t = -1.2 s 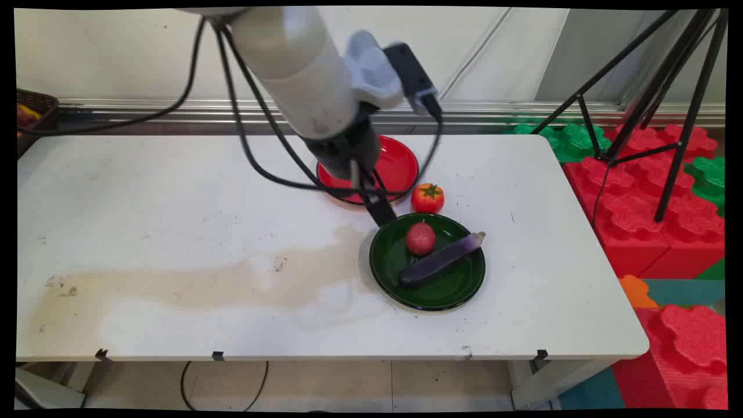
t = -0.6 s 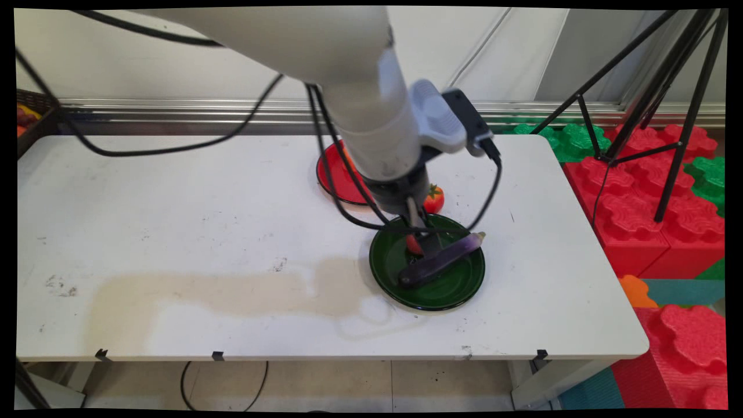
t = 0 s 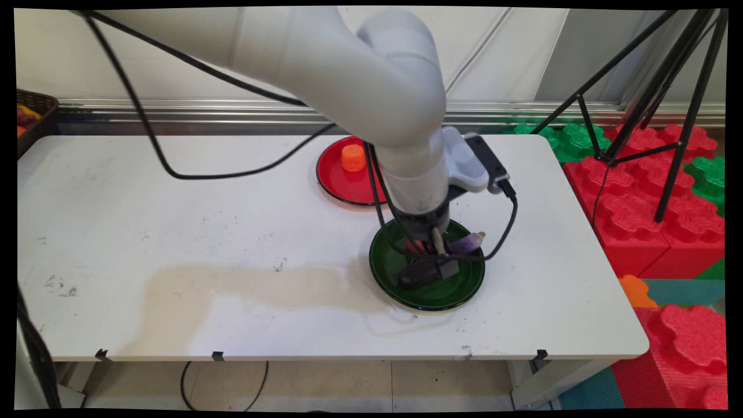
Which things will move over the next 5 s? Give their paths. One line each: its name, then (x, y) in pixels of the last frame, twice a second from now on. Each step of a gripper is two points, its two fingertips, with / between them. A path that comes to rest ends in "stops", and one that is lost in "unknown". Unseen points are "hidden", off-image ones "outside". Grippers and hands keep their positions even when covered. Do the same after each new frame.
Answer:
purple eggplant: (440, 260) (440, 260) (440, 260) (437, 252) (429, 228) (422, 204) (407, 182) (383, 162) (359, 143) (358, 147) (365, 158)
robot gripper: (449, 275)/(430, 240) (450, 277)/(431, 245) (450, 280)/(433, 249) (448, 272)/(432, 244) (440, 244)/(427, 221) (433, 216)/(422, 198) (418, 191)/(410, 177) (394, 170)/(386, 157) (369, 149)/(362, 137) (366, 151)/(360, 139) (371, 162)/(365, 151)

